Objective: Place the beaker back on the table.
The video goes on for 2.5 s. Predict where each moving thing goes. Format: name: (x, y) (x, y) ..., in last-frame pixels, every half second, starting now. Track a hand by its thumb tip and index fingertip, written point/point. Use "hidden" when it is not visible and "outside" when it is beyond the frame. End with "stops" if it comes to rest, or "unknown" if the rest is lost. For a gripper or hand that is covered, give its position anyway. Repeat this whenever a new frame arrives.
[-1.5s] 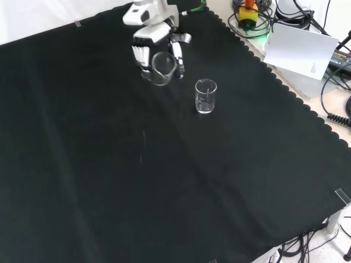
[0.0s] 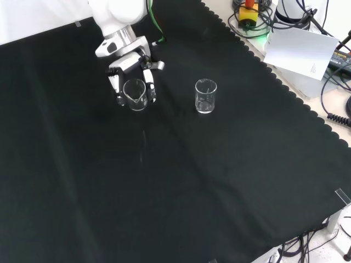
clear glass beaker: (135, 95) (136, 101) (133, 103) (131, 106) stops
white robot hand: (153, 101)/(122, 105) (154, 107)/(123, 112) (149, 106)/(118, 112) (145, 105)/(112, 112) (148, 100)/(113, 107) (146, 78)/(111, 84)

